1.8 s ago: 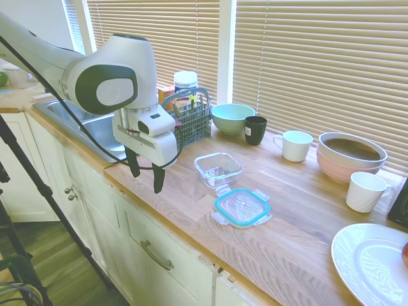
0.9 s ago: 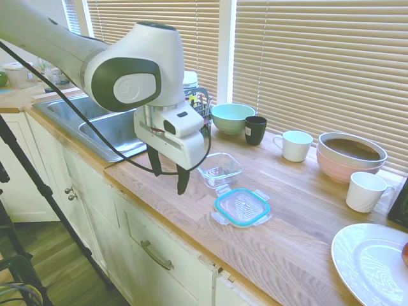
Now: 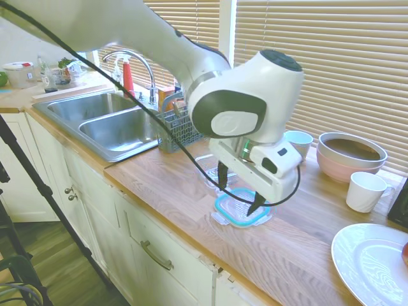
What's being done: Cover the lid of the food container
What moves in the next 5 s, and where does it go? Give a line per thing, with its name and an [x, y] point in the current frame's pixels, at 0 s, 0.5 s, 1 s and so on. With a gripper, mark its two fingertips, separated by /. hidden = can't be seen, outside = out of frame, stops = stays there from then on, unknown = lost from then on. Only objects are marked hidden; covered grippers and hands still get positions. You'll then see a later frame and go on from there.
clear lid with teal rim: [242, 207] [242, 207] [242, 207] [242, 207] [240, 206] [239, 206] [236, 205] [233, 204] [231, 204] [228, 200] [223, 191]
gripper: [249, 210]/[226, 188] [271, 217]/[247, 195] [274, 220]/[251, 198] [271, 221]/[249, 198] [262, 219]/[241, 196] [260, 220]/[239, 196] [257, 220]/[243, 203] [253, 219]/[247, 211] [251, 215]/[250, 214] [248, 206]/[248, 206] [241, 182]/[241, 182]

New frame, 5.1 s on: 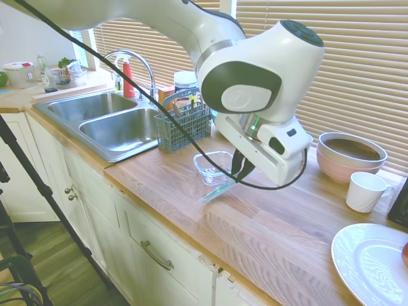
clear lid with teal rim: [222, 189] [224, 177] [226, 166] [226, 160] [222, 153] [214, 149] [213, 148] [214, 148] [218, 152] [215, 149] [211, 150]
gripper: [238, 176]/[238, 176] [232, 160]/[232, 160] [230, 143]/[230, 143] [230, 133]/[230, 133] [224, 127]/[224, 127] [210, 121]/[210, 121] [213, 124]/[213, 124] [215, 121]/[215, 121] [218, 126]/[218, 126] [216, 123]/[216, 123] [208, 126]/[208, 126]

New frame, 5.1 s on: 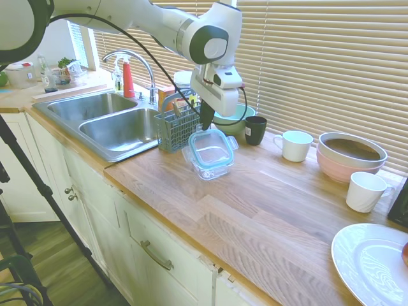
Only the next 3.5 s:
clear lid with teal rim: [210, 150] [210, 152] [213, 154] [216, 155] [218, 157] stops
square glass food container: [212, 163] [213, 163] [215, 163] [218, 163] stops
gripper: [207, 126]/[207, 126] [206, 132]/[206, 132] [208, 135]/[208, 135] [211, 138]/[211, 138] [213, 139]/[213, 138] [219, 144]/[214, 138] [227, 150]/[218, 139] [235, 151]/[225, 139]

